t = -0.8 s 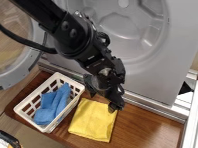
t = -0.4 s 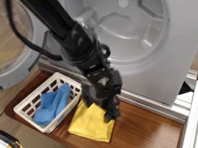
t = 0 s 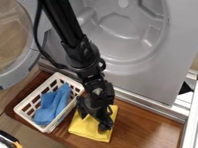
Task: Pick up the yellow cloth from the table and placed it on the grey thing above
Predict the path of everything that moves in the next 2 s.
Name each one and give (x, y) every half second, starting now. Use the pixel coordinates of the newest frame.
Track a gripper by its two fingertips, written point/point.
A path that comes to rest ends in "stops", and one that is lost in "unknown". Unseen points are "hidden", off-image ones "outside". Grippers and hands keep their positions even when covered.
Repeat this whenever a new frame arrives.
yellow cloth: (93, 120) (95, 120) (97, 117) (106, 76) (123, 43)
black robot gripper: (83, 119)/(101, 132) (87, 124)/(99, 134) (92, 122)/(96, 126) (100, 83)/(104, 86) (114, 49)/(118, 52)

